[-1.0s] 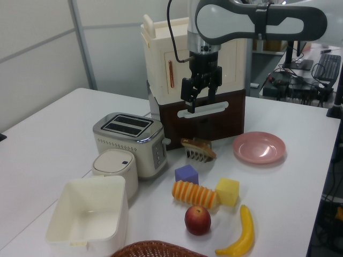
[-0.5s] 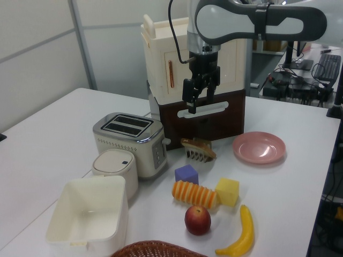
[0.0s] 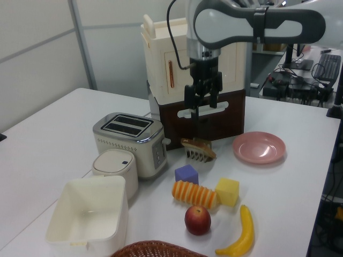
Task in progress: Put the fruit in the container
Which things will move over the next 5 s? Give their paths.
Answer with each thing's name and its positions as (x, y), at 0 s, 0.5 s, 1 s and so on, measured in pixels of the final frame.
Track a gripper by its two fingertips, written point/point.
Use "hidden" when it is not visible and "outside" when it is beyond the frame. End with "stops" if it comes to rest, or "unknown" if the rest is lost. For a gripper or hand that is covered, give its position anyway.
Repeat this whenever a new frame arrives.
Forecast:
gripper: (213, 108)/(196, 119) (217, 115)/(198, 126) (231, 138)/(213, 151) (232, 151)/(214, 164) (223, 160)/(206, 175) (219, 166)/(202, 181) (210, 183)/(190, 197) (209, 196)/(188, 211) (210, 202)/(188, 216) (212, 209)/(191, 224) (210, 210)/(193, 223)

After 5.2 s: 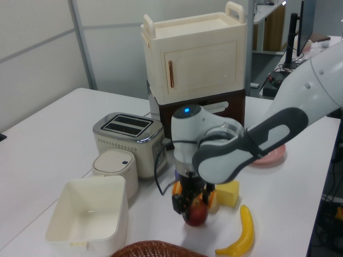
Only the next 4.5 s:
red apple: (195, 212) (159, 171) (123, 175) (106, 185) (98, 196) (100, 205) (100, 219) (92, 237) (74, 240) (74, 240)
gripper: (207, 207)/(189, 220) (170, 163)/(151, 173) (131, 168)/(111, 180) (114, 171)/(96, 186) (108, 186)/(91, 202) (109, 195)/(94, 213) (112, 202)/(97, 220) (113, 198)/(96, 219) (120, 173)/(99, 191) (201, 92)/(183, 106)

